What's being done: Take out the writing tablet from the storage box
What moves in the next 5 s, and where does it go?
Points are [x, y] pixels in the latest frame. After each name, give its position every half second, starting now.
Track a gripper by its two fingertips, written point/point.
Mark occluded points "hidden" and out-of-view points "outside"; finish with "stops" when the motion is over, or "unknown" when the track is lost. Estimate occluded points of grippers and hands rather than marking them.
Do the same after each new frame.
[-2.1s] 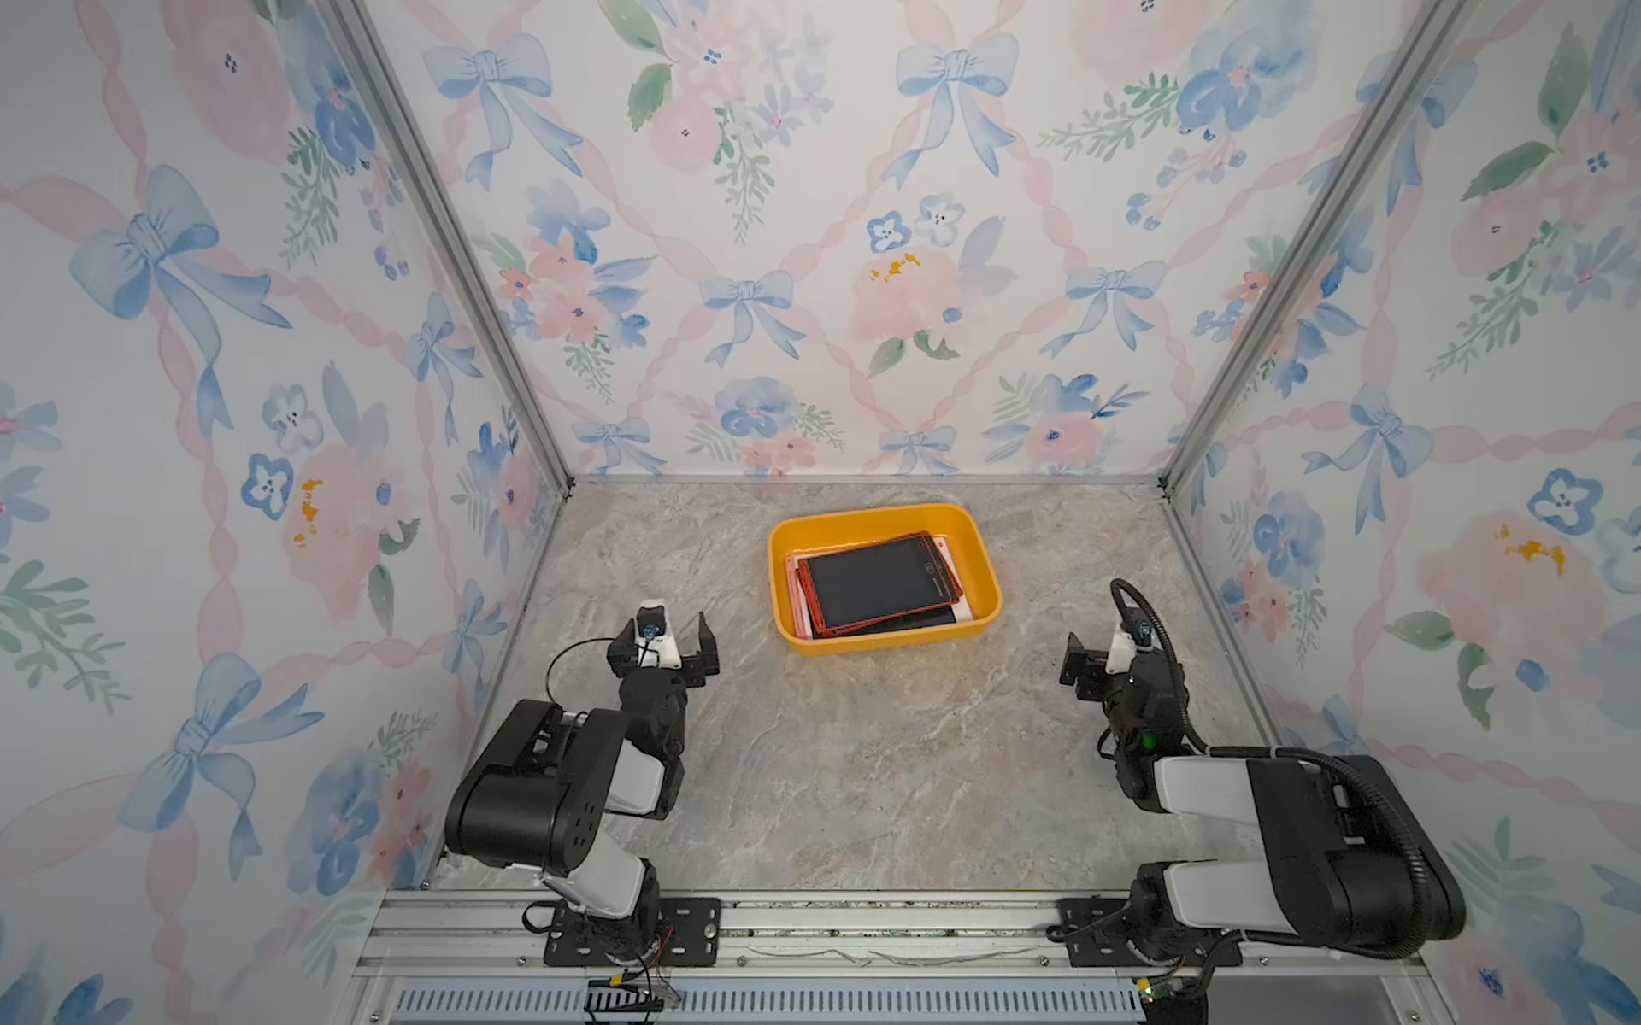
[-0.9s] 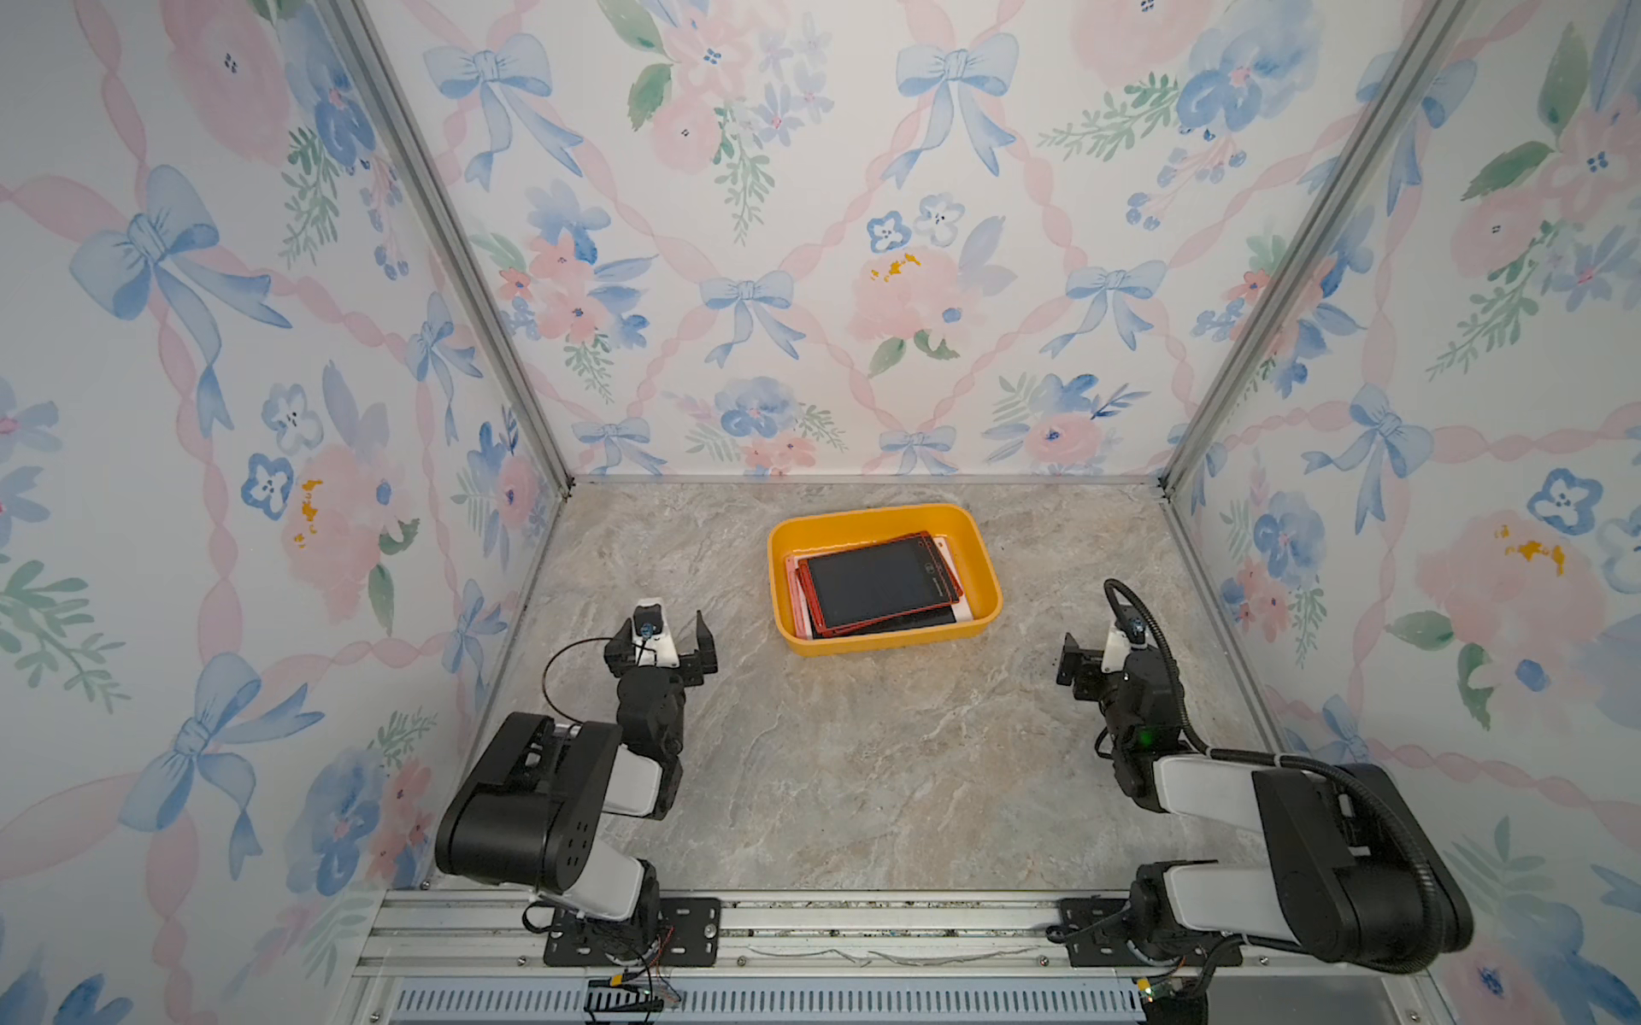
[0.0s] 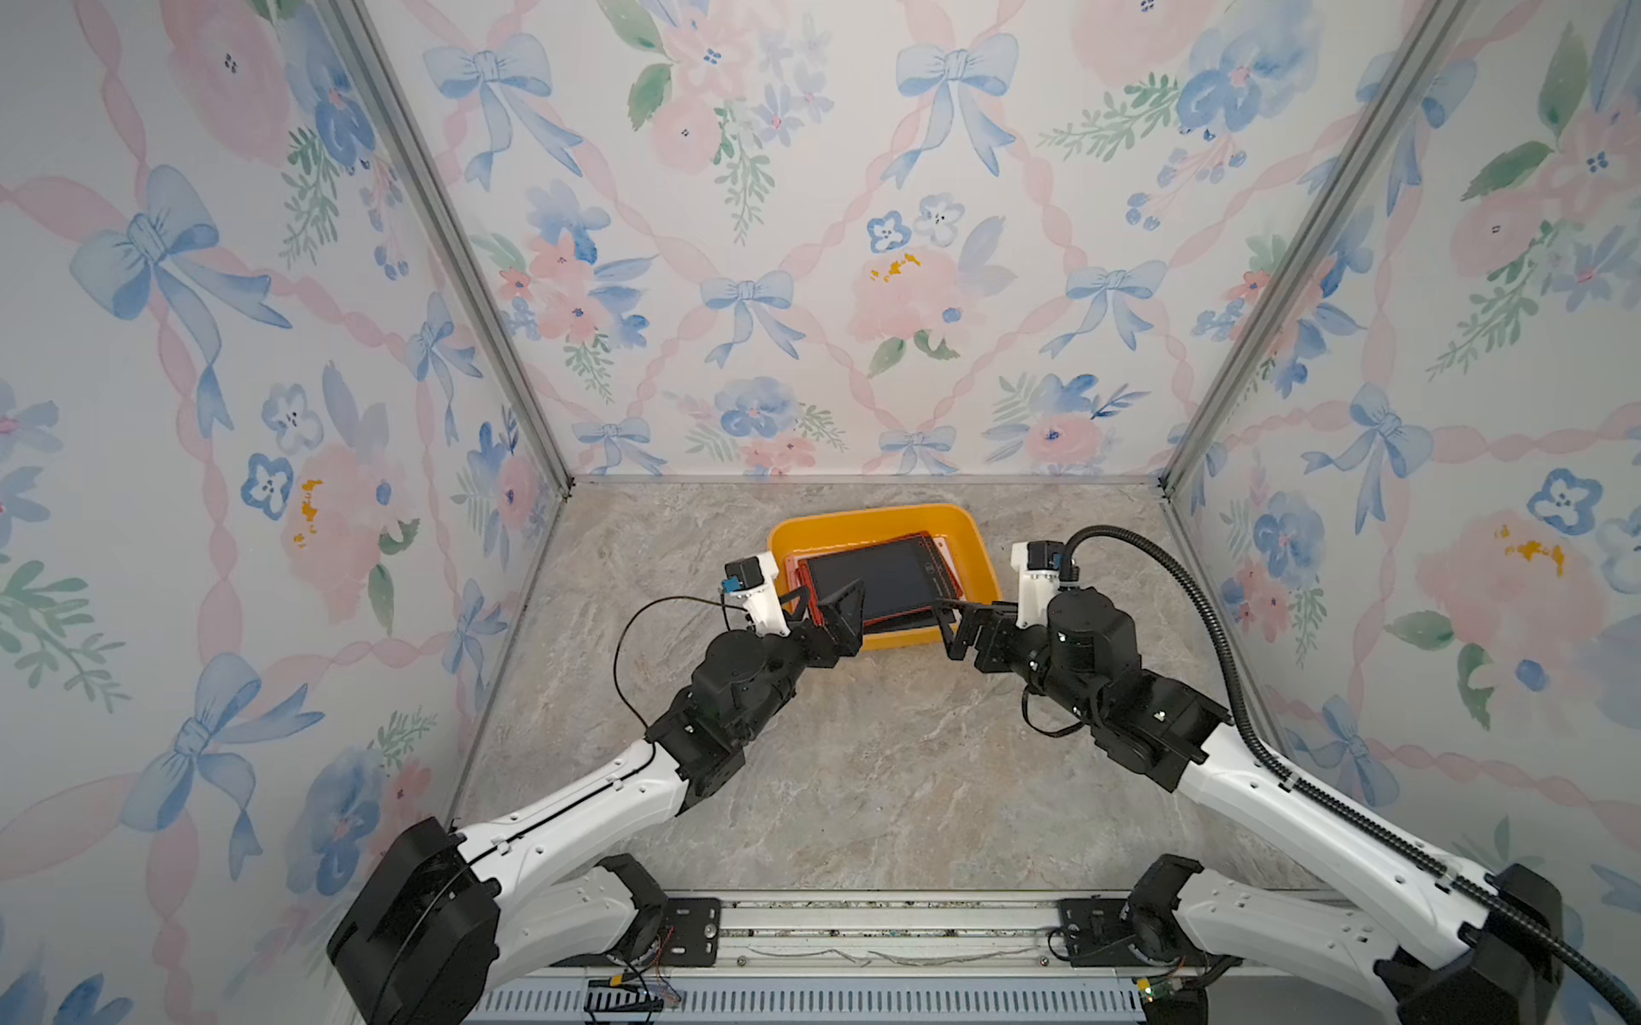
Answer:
red-framed writing tablet: [877, 582] [877, 582] [877, 582] [877, 582] [877, 582] [877, 582] [877, 582] [895, 584] [907, 584] [916, 584] [922, 584]
robot's left gripper: [808, 589]/[861, 585] [796, 547]/[844, 535] [800, 558]/[852, 544] [800, 592]/[853, 579] [803, 587]/[857, 575] [798, 584]/[852, 572] [809, 594]/[861, 578] [826, 595]/[879, 579] [841, 596]/[891, 577] [857, 596]/[901, 574] [862, 600]/[906, 579]
robot's right gripper: [937, 602]/[992, 605] [937, 568]/[1002, 570] [939, 514]/[999, 515] [926, 536]/[978, 542] [919, 536]/[970, 544] [913, 534]/[962, 543] [913, 543]/[961, 553] [952, 536]/[1006, 540] [940, 546]/[989, 555] [929, 558]/[977, 567] [962, 529]/[1015, 536]

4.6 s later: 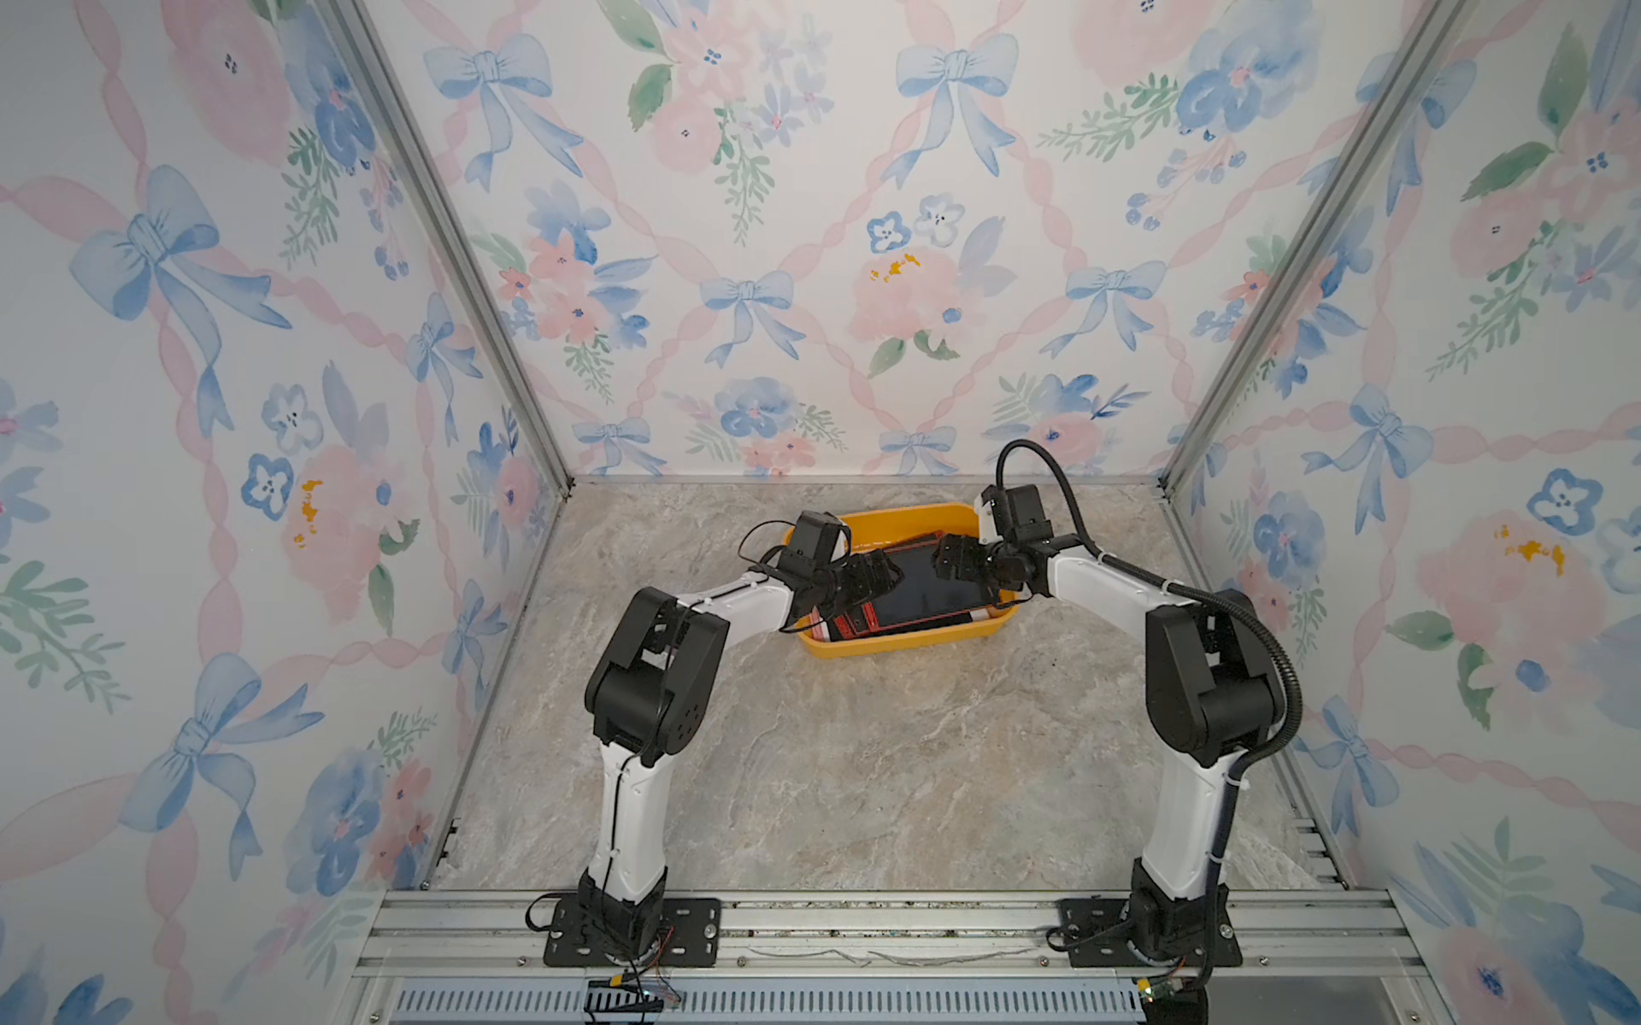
red-framed writing tablet: [918, 584] [923, 584] [923, 575] [917, 570] [914, 565] [911, 564] [908, 569] [908, 566] [872, 537] [802, 512] [678, 491]
robot's left gripper: [858, 598]/[903, 577] [864, 601]/[908, 580] [870, 597]/[913, 575] [898, 596]/[937, 575] [860, 576]/[897, 557] [861, 571]/[889, 558] [871, 570]/[873, 569] [873, 565]/[874, 564] [852, 538]/[853, 537] [799, 522]/[800, 520] [661, 504]/[662, 502]
robot's right gripper: [933, 559]/[982, 568] [959, 540]/[1011, 547] [953, 557]/[1003, 565] [934, 562]/[984, 569] [935, 564]/[984, 571] [933, 571]/[984, 577] [929, 571]/[979, 580] [933, 564]/[984, 575] [965, 515]/[1016, 530] stops

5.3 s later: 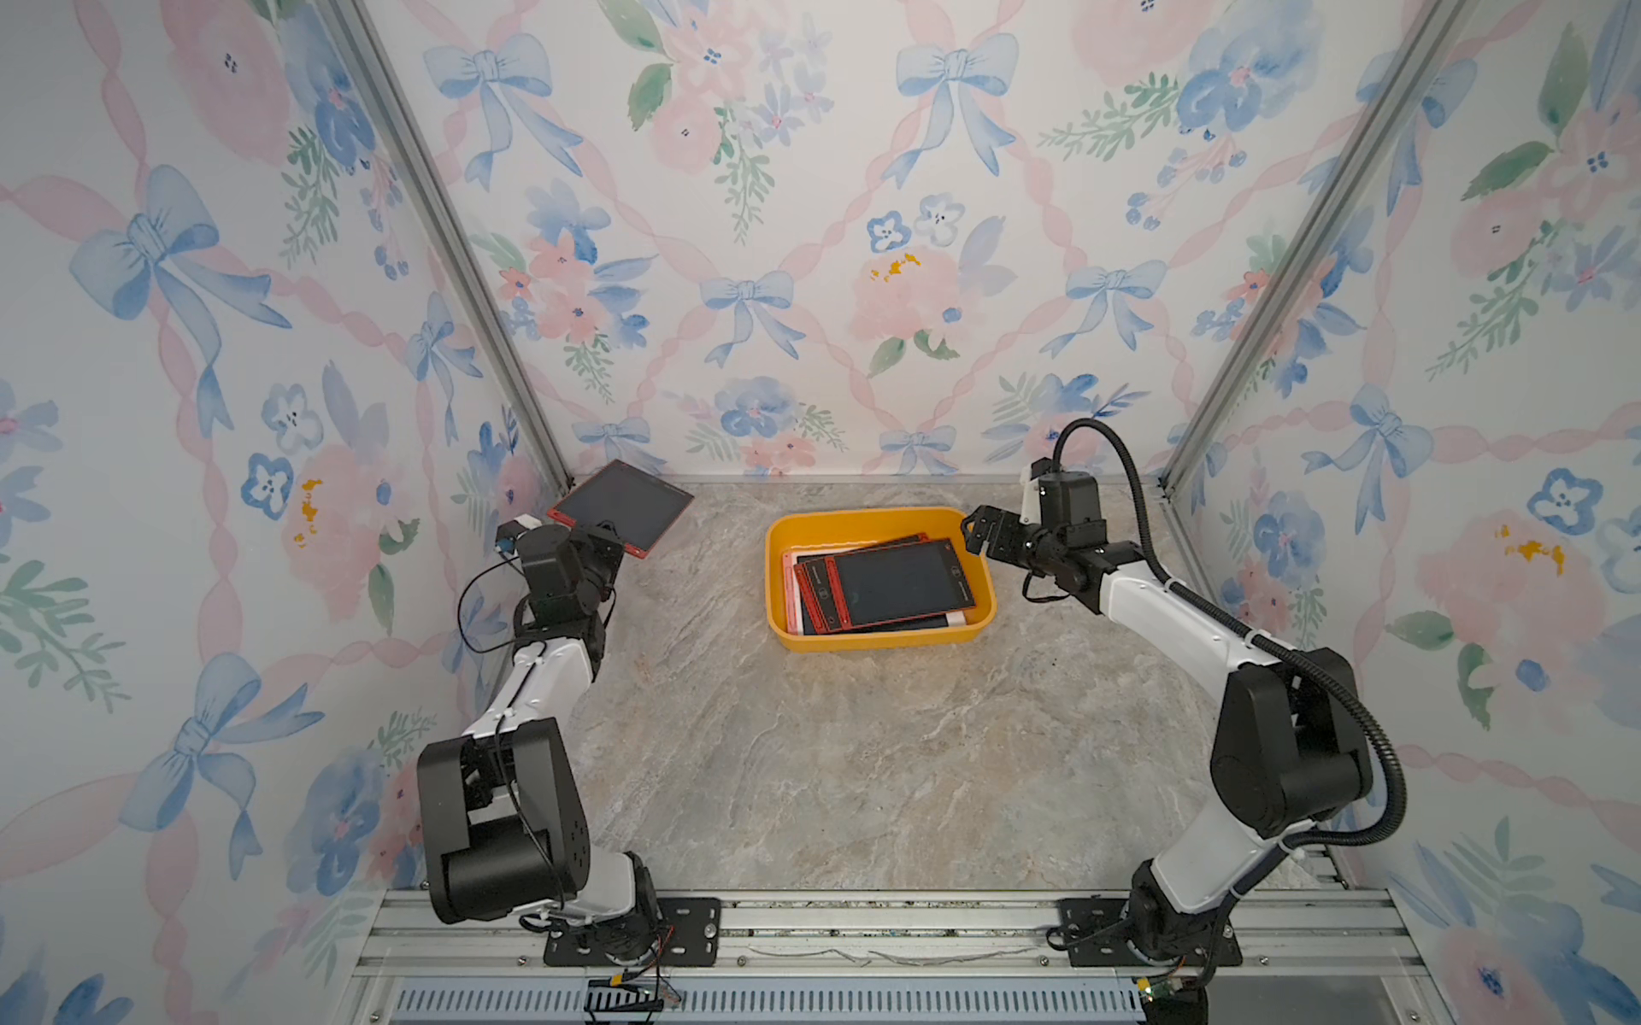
red-framed writing tablet: [623, 507] [605, 541] [610, 541] [613, 550] [616, 559] stops
robot's left gripper: [610, 528]/[610, 526] [595, 556]/[595, 553] [595, 561]/[595, 559] [598, 570]/[598, 564] [603, 608]/[600, 576] [595, 625]/[595, 582] [610, 564]/[627, 520] [694, 495]/[742, 468] [813, 564]/[862, 555] [829, 593]/[878, 584] [832, 591]/[881, 582]
robot's right gripper: [964, 524]/[1015, 539] [964, 528]/[1015, 544] [964, 533]/[1015, 548] [962, 538]/[1014, 552] [962, 539]/[1014, 554] [962, 543]/[1014, 557] [961, 544]/[1013, 556] [959, 545]/[1011, 558] [953, 554]/[1005, 566] [939, 563]/[991, 574] [937, 561]/[989, 572]

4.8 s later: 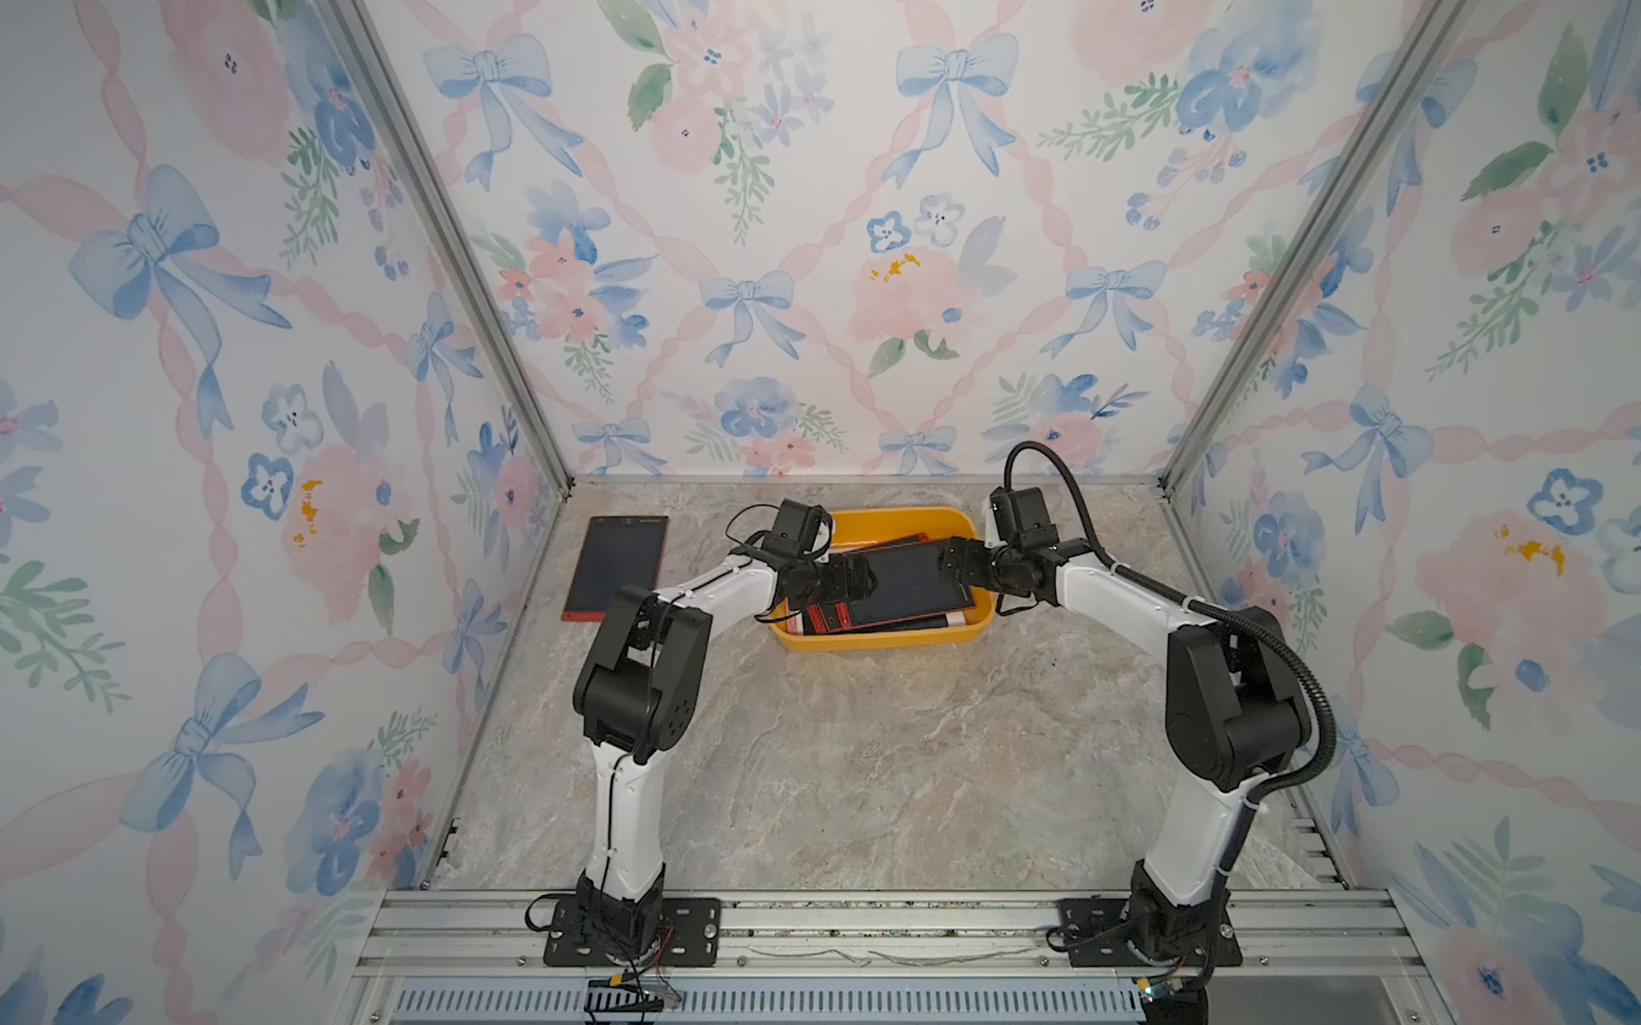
red-framed writing tablet: [900, 587] [906, 586] [913, 584] [920, 577] [924, 563] [916, 555] [910, 560] [904, 556] [897, 552] [843, 520] [754, 509]
robot's left gripper: [826, 594]/[875, 585] [838, 587]/[885, 576] [846, 587]/[888, 573] [858, 581]/[889, 561] [881, 555]/[906, 536] [906, 564]/[925, 546] [880, 554]/[903, 539] [869, 568]/[875, 566] [869, 563]/[870, 563] [810, 537]/[812, 536] [723, 512]/[724, 509]

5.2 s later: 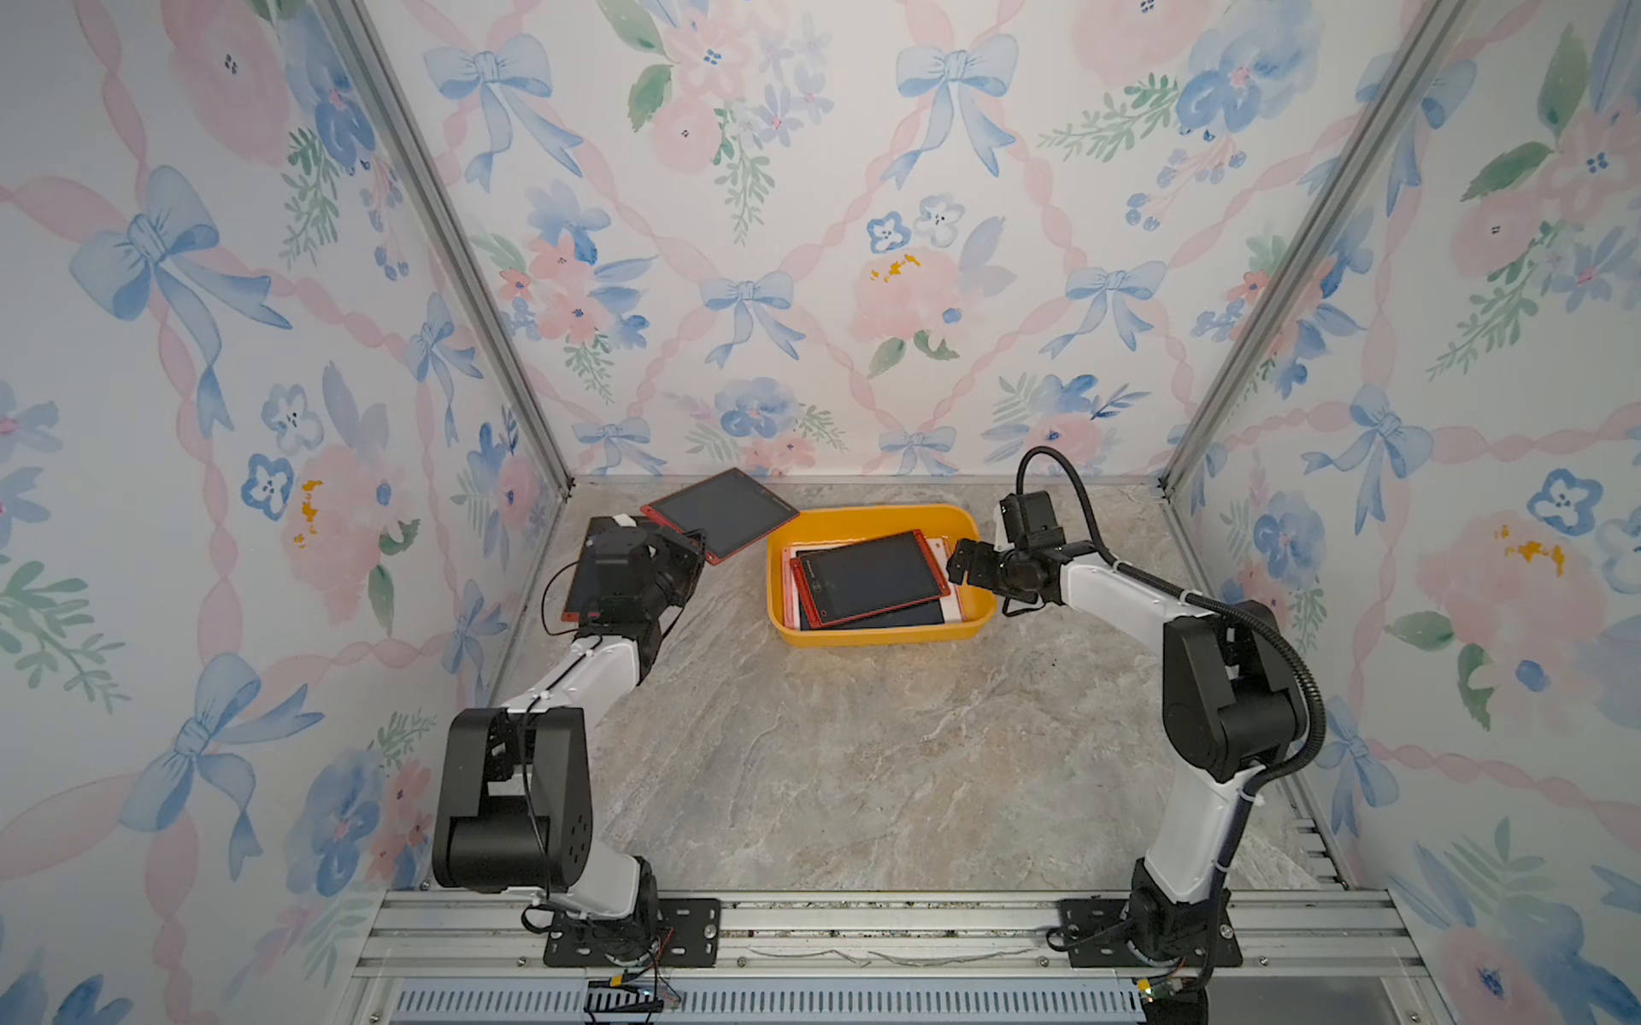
red-framed writing tablet: [718, 515] [709, 536] [701, 558] [707, 566] stops
robot's left gripper: [702, 537]/[703, 534] [680, 568]/[681, 565] [699, 589]/[699, 586] [718, 593]/[718, 585] [718, 618]/[717, 595] [725, 624]/[722, 587] [724, 630]/[721, 577] [717, 618]/[721, 563] [700, 614]/[713, 558] [710, 643]/[724, 587] [715, 629]/[725, 574]

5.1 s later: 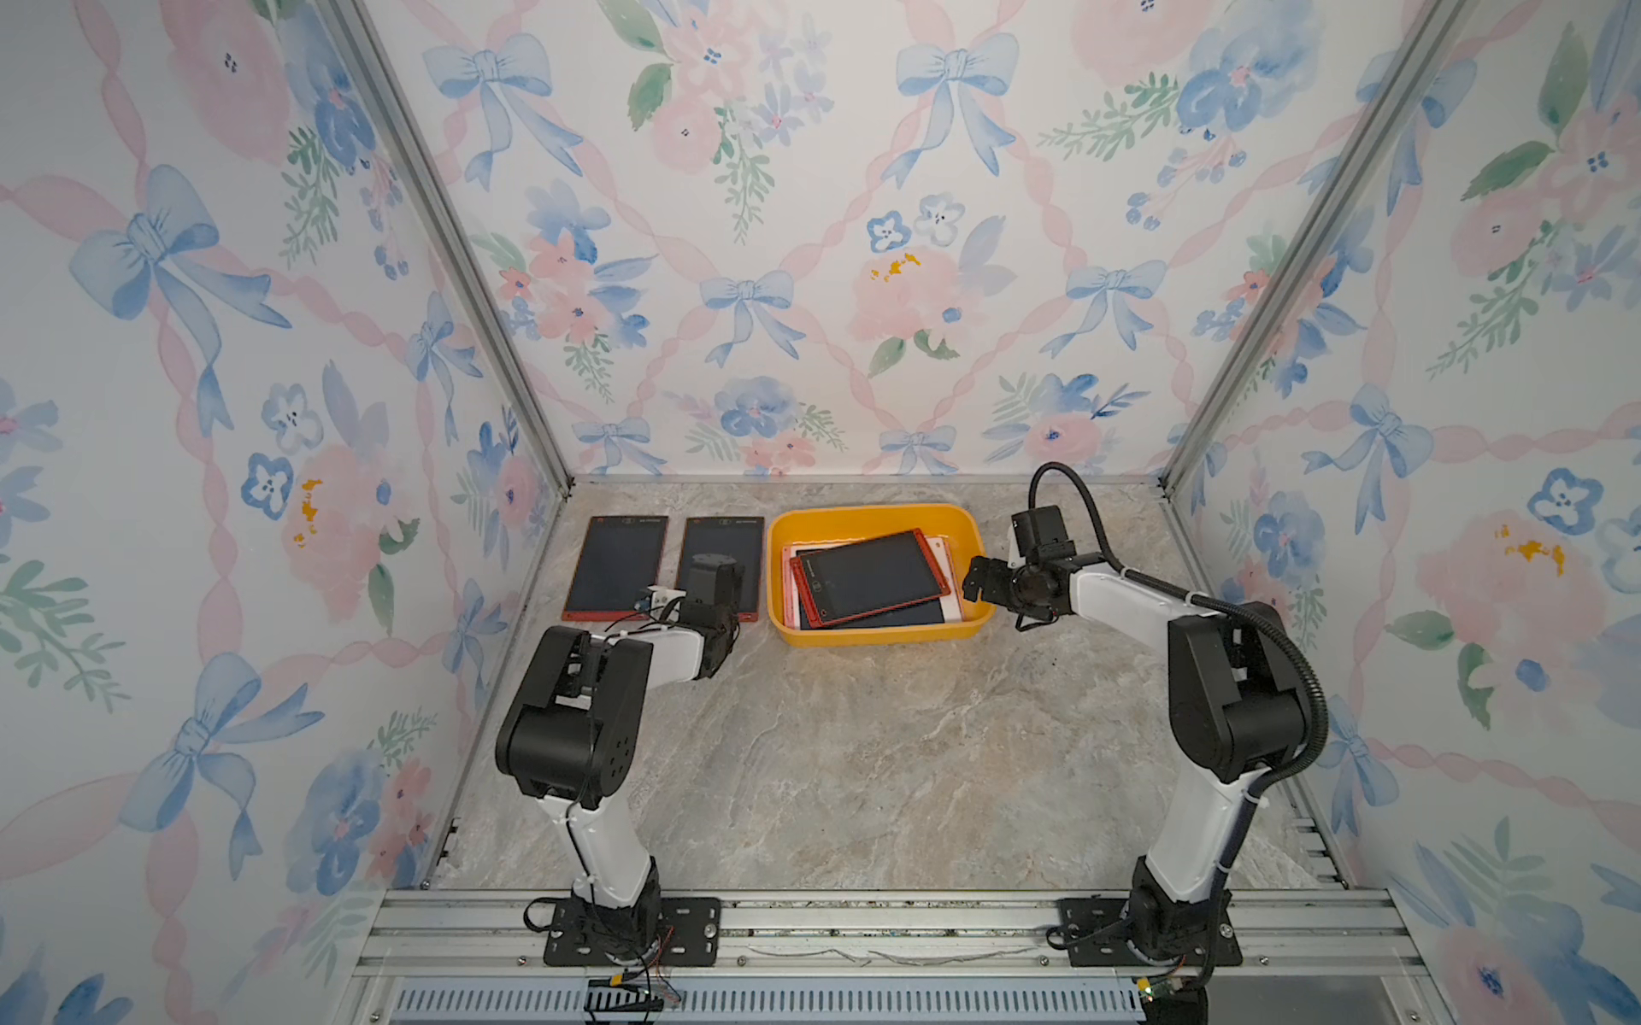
robot's left gripper: [717, 625]/[726, 570] [715, 629]/[723, 574] [728, 549]/[761, 505] [789, 540]/[840, 522] [812, 573]/[868, 568] [805, 596]/[860, 587] [800, 596]/[852, 580] [811, 591]/[863, 574] [830, 580]/[880, 562] stops
robot's right gripper: [967, 585]/[1018, 600] [967, 587]/[1018, 602] [967, 587]/[1019, 602] [961, 556]/[1016, 565] [960, 563]/[1016, 570] [954, 566]/[1010, 571] [953, 566]/[1009, 572] [946, 566]/[1001, 571] stops

